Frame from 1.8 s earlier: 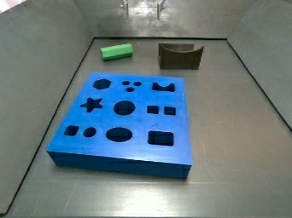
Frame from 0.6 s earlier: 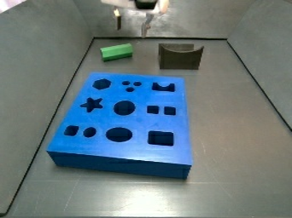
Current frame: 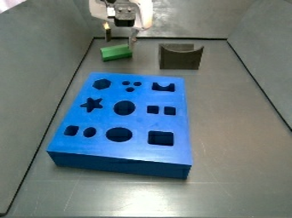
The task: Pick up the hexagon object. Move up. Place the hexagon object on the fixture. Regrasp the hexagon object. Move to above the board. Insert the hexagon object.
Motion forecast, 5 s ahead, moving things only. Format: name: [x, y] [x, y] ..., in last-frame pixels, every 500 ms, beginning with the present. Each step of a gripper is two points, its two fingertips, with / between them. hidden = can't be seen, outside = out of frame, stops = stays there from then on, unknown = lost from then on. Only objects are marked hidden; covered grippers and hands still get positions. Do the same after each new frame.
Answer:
green hexagonal peg: [117, 52] [117, 52] [116, 53] [118, 52] [120, 52] [119, 45] [118, 37] [117, 26] [116, 15] [115, 4] [122, 1]
gripper: [131, 50]/[111, 43] [126, 55]/[109, 48] [122, 57]/[115, 53] [122, 57]/[115, 53] [125, 56]/[118, 53] [126, 52]/[118, 49] [124, 41]/[117, 38] [124, 32]/[117, 29] [124, 19]/[115, 16] [123, 5]/[114, 2] [132, 2]/[120, 1]

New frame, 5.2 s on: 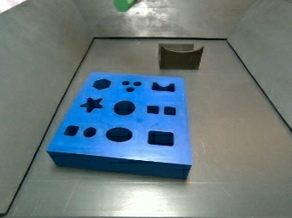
green hexagonal peg: [127, 1] [139, 4] [151, 3] [163, 1] [171, 7] [177, 18] [181, 31] [181, 46] [180, 48] stops
gripper: [138, 2]/[125, 2] [150, 4]/[135, 4] [159, 5]/[145, 6] [171, 3]/[157, 4] [183, 3]/[170, 3] [188, 12]/[175, 11] [186, 38]/[174, 38] [187, 50]/[175, 50] [194, 48]/[169, 47] [199, 29]/[171, 28] [204, 11]/[173, 8]

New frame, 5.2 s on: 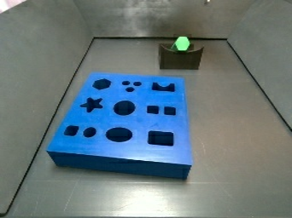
gripper: [206, 4]/[174, 0] [208, 3]/outside [207, 3]/outside outside outside outside stops

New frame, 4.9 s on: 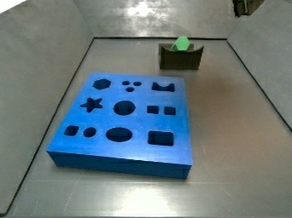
green hexagonal peg: [180, 48] [180, 48] [180, 48] [180, 48] [179, 47] [178, 46] [179, 41] [183, 21] [187, 6] [190, 0] hidden
gripper: outside outside [198, 4]/[167, 3] [194, 24]/[165, 24] [192, 40]/[166, 40] [192, 48]/[166, 49] [185, 41]/[173, 41] [189, 22]/[176, 22] [193, 3]/[180, 3] outside outside

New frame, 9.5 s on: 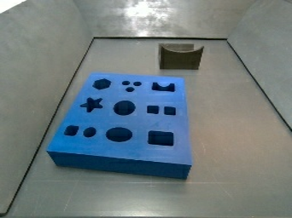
green hexagonal peg: hidden hidden hidden [142, 0] [142, 0] [142, 0] [136, 0] [127, 4] [114, 18] [106, 35] [103, 49]
gripper: outside outside outside outside outside outside outside outside [127, 15]/[106, 9] [118, 32]/[101, 24] [112, 49]/[98, 42]

